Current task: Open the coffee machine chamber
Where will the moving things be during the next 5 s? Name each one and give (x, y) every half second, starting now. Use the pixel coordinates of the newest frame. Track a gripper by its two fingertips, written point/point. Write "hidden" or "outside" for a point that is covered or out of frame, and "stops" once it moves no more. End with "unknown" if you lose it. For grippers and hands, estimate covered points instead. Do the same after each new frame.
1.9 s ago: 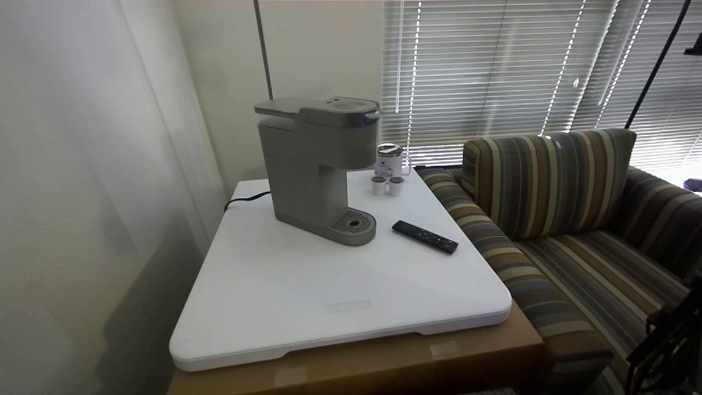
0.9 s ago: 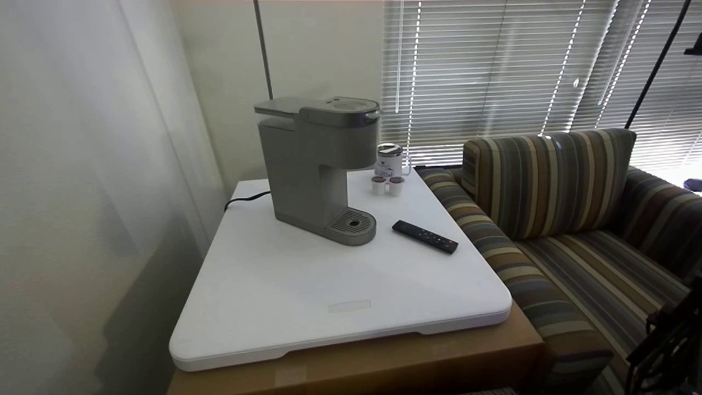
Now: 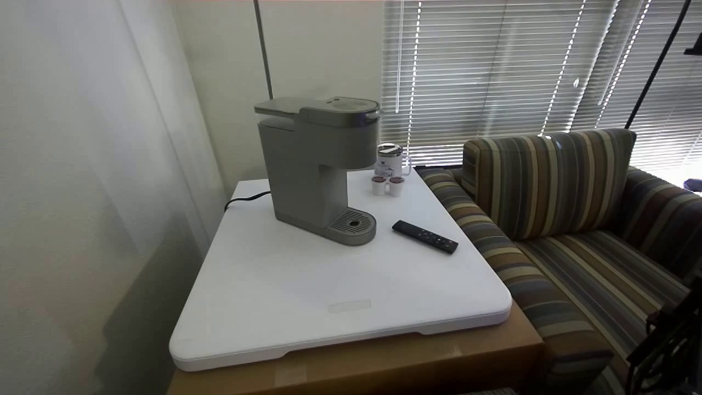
gripper: outside outside outside outside (514, 25)/(465, 13) (471, 77)/(422, 78) (457, 100)/(433, 105) (439, 106)/(438, 106) (425, 107)/(424, 107) (407, 118)/(407, 118) (394, 142)/(393, 142)

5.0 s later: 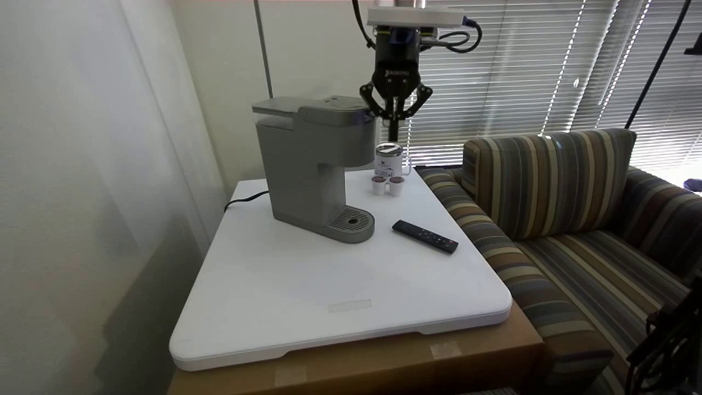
gray coffee machine: (311, 165) (311, 165) (311, 165) (311, 165) (311, 165) (311, 165) (308, 164) (304, 163) (299, 162) stops
gripper: (394, 142)/(393, 142) (388, 140)/(388, 140) (388, 143)/(388, 143) (395, 138)/(395, 137) (391, 127)/(391, 127) (388, 122)/(388, 122) (388, 122)/(388, 122) (374, 118)/(374, 117) (364, 120)/(364, 120) (361, 117)/(360, 117) (359, 111)/(359, 111)

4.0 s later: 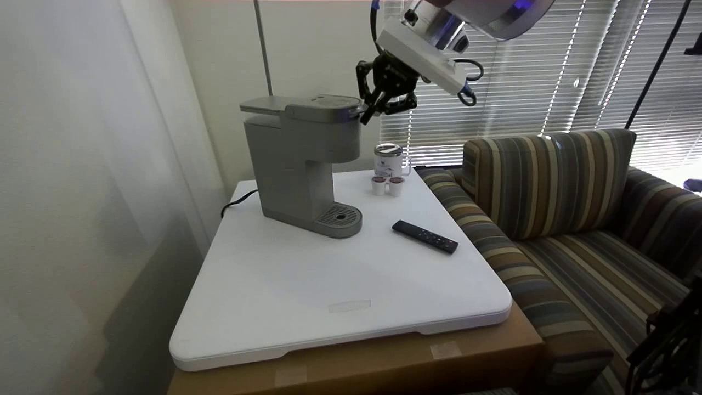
gripper: (364, 120)/(364, 120) (361, 117)/(360, 117) (359, 111)/(359, 111) (357, 100)/(357, 100) (356, 93)/(355, 93) (353, 77)/(352, 76) (345, 47)/(345, 46) (351, 64)/(351, 63) (362, 82)/(361, 82) (363, 97)/(363, 97) (354, 95)/(353, 95)

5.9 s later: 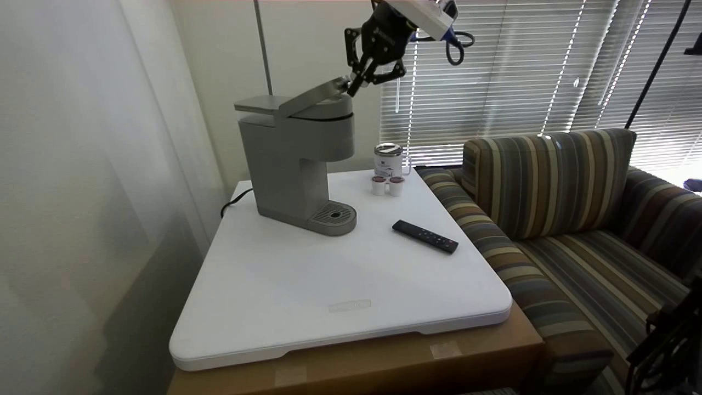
gripper: (352, 94)/(352, 94) (353, 94)/(352, 94) (354, 90)/(353, 89) (354, 84)/(353, 84) (351, 79)/(351, 79) (344, 67)/(344, 67) (338, 55)/(337, 55) (330, 45)/(330, 45) (333, 44)/(333, 43) (337, 33)/(336, 32) (354, 30)/(337, 18)

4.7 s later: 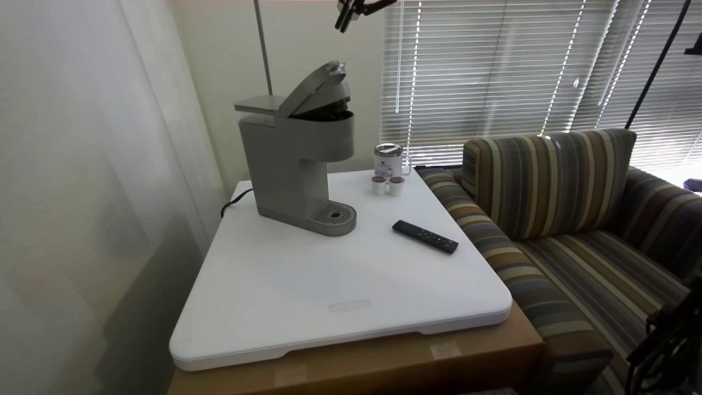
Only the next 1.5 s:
gripper: (342, 28)/(339, 26) (365, 28)/(336, 10) (388, 25)/outside (392, 25)/outside

